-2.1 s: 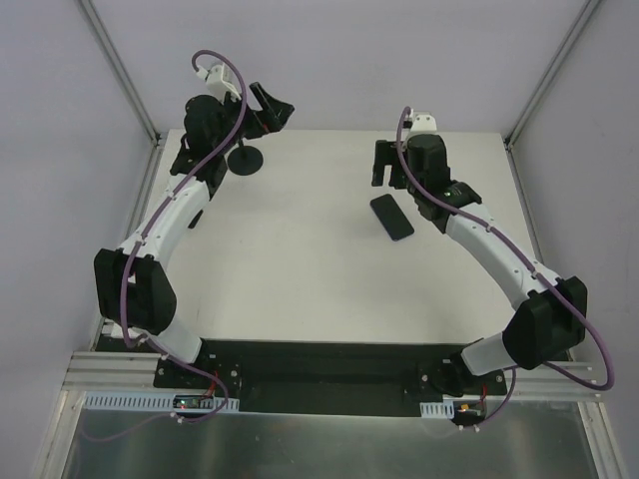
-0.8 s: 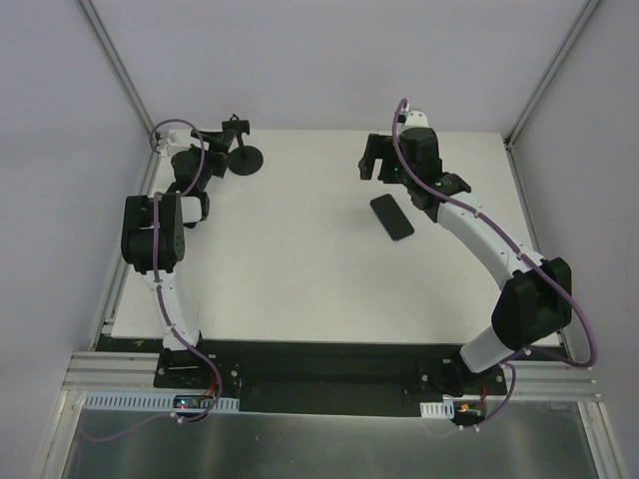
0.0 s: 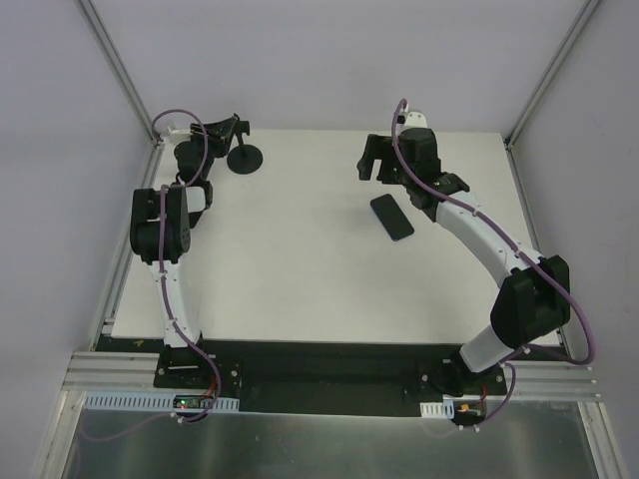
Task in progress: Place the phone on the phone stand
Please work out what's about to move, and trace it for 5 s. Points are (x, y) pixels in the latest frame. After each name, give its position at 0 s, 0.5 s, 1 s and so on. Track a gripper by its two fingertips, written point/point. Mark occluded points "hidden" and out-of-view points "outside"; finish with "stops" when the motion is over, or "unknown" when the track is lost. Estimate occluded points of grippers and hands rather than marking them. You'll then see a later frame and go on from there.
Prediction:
black round-base phone stand: (243, 147) (269, 174) (298, 206) (305, 230) (305, 234) stops
robot's left gripper: (233, 125)/(233, 118) (250, 138)/(250, 130) (294, 185)/(296, 178) (302, 217)/(304, 210) (299, 219)/(301, 206) (290, 234)/(302, 218) (279, 256)/(299, 248) (290, 261)/(310, 262) (293, 261)/(313, 264) (292, 257)/(313, 259) (289, 249)/(311, 248)
robot's right gripper: (360, 164)/(392, 165) (360, 166)/(392, 168) (358, 173)/(389, 172) (360, 173)/(391, 170) (362, 174)/(394, 170) (365, 203)/(395, 199) (371, 226)/(401, 222) (388, 217)/(418, 212) (385, 214)/(413, 211) (377, 222)/(404, 217) (379, 220)/(406, 216)

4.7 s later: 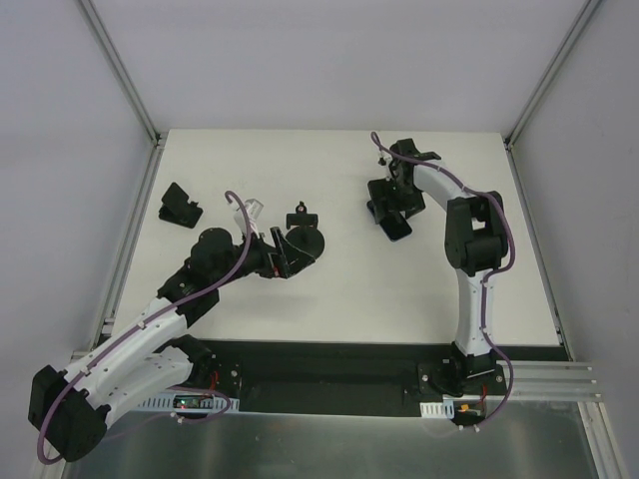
blue phone: (389, 220) (389, 220) (389, 220) (389, 219) (389, 220) (389, 222) (386, 220) (382, 213) (374, 197) (357, 194) (348, 195)
robot's left gripper: (292, 255)/(314, 257) (286, 240)/(308, 240) (288, 232)/(311, 231) (287, 227)/(310, 226) (281, 233)/(304, 233) (273, 242)/(297, 241) (275, 245)/(297, 245) (284, 240)/(307, 238) (311, 194)/(339, 194) (337, 169)/(354, 169) (350, 173)/(354, 173)
robot's right gripper: (379, 222)/(406, 217) (380, 220)/(406, 217) (377, 223)/(404, 217) (378, 227)/(404, 220) (381, 229)/(402, 222) (382, 230)/(404, 225) (374, 228)/(396, 226) (374, 222)/(394, 225) (370, 195)/(388, 197) (347, 201)/(366, 197) (339, 207)/(359, 201)

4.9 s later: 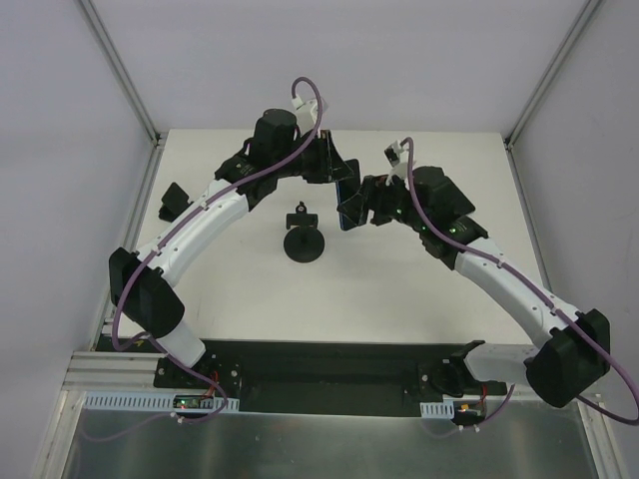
black round-base phone stand: (305, 236) (305, 236) (305, 236) (305, 236) (303, 236) (301, 236) (302, 239) (312, 249) (316, 253) (316, 253) (307, 248)
blue phone: (348, 195) (344, 201) (283, 209) (244, 241) (249, 242) (255, 243) (279, 243) (325, 246) (337, 244) (332, 243) (320, 234)
robot's left gripper: (350, 172)/(354, 172) (349, 183)/(350, 183) (281, 191)/(282, 191) (241, 224)/(243, 224) (245, 227)/(247, 228) (248, 228)/(250, 228) (278, 227)/(280, 228) (333, 236)/(333, 238) (347, 234)/(346, 236) (341, 232)/(341, 234) (325, 220)/(327, 222)
robot's right gripper: (340, 206)/(359, 201) (337, 213)/(357, 206) (326, 205)/(355, 192) (305, 222)/(323, 218) (309, 220)/(321, 218) (310, 221)/(317, 220) (313, 220)/(314, 219) (327, 228)/(327, 228) (327, 234)/(328, 233) (327, 233)/(328, 233) (332, 230)/(332, 229)

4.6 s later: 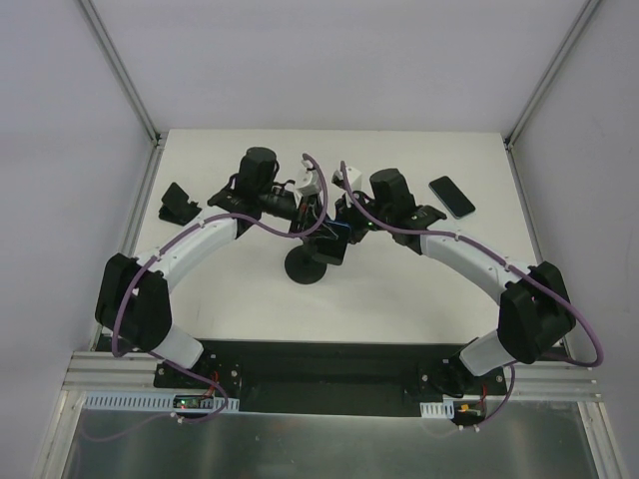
black round-base phone stand: (316, 253) (305, 246) (294, 238) (264, 246) (207, 270) (153, 290) (137, 287) (137, 287) (137, 287) hidden (137, 287)
blue phone: (330, 242) (316, 231) (302, 220) (267, 222) (201, 237) (136, 248) (114, 251) (115, 249) (118, 249) hidden (120, 249)
robot's left gripper: (339, 231)/(339, 233) (320, 217)/(322, 219) (303, 199)/(305, 199) (272, 213)/(274, 214) (169, 237)/(172, 236) (131, 248)/(133, 246) (109, 249)/(110, 247) (110, 245)/(111, 243) (105, 250)/(112, 239) (108, 239)/(142, 208) (172, 173)/(210, 161)
robot's right gripper: (327, 233)/(327, 232) (332, 230)/(333, 230) (306, 237)/(327, 236) (363, 201)/(384, 201) (347, 210)/(364, 207) (344, 212)/(360, 209) stops

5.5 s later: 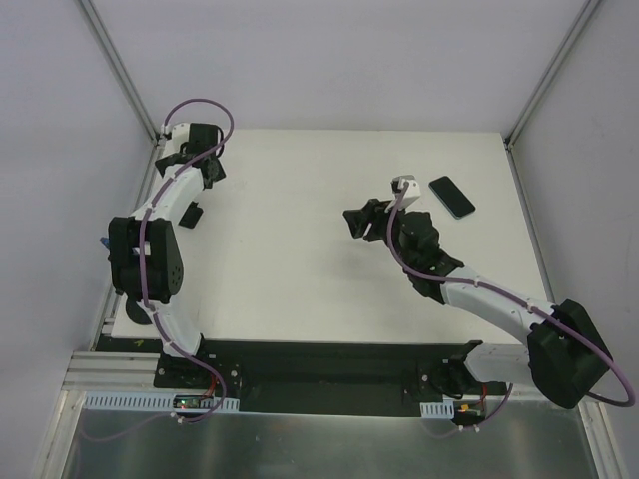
black folding phone stand: (180, 207) (180, 207) (181, 203) (187, 206) (213, 232) (221, 248) (222, 249) (222, 248) (221, 251) (214, 270) (207, 290)
robot's left gripper: (174, 190)/(206, 177) (150, 202)/(181, 187) (155, 200)/(179, 182) (174, 191)/(175, 189) (208, 222)/(210, 220) (208, 254)/(223, 226) (175, 233)/(200, 212) (168, 240)/(198, 233) (170, 243)/(203, 241) (171, 231)/(204, 226) (167, 191)/(198, 184)
robot's right gripper: (345, 211)/(361, 209) (348, 210)/(364, 208) (346, 211)/(362, 210) (344, 211)/(360, 209) (332, 212)/(343, 210) (290, 242)/(306, 226) (250, 244)/(271, 222) (220, 243)/(239, 225) (224, 244)/(230, 236) (229, 255)/(229, 255) (208, 283)/(208, 283)

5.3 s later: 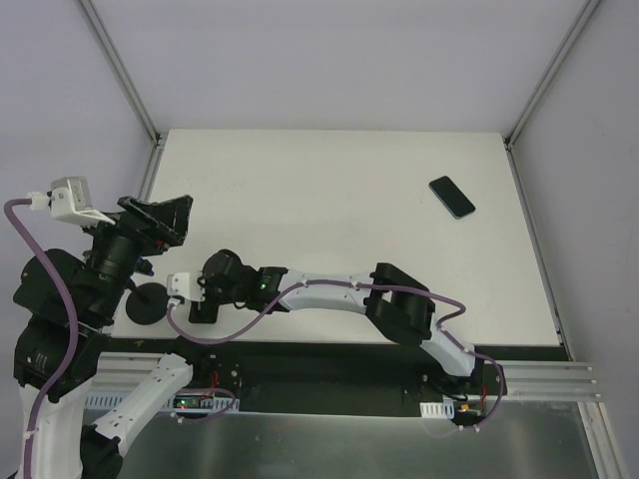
black phone: (452, 197) (452, 197) (452, 197) (452, 197) (452, 197) (452, 197) (446, 197) (436, 199) stops
robot's left gripper: (160, 200)/(190, 194) (159, 202)/(190, 195) (166, 188)/(200, 180) (263, 143)/(284, 141) (315, 137)/(338, 139) (326, 149)/(348, 152) (325, 150)/(347, 153) (326, 149)/(348, 152) stops
robot's right gripper: (206, 286)/(206, 285) (208, 285)/(208, 283) (229, 295)/(233, 263) (379, 165)/(409, 166) (462, 148)/(480, 169) (464, 168)/(481, 189) (449, 173)/(465, 193) (423, 186)/(447, 200) (425, 190)/(453, 199) (420, 200)/(449, 207) (420, 202)/(447, 208)

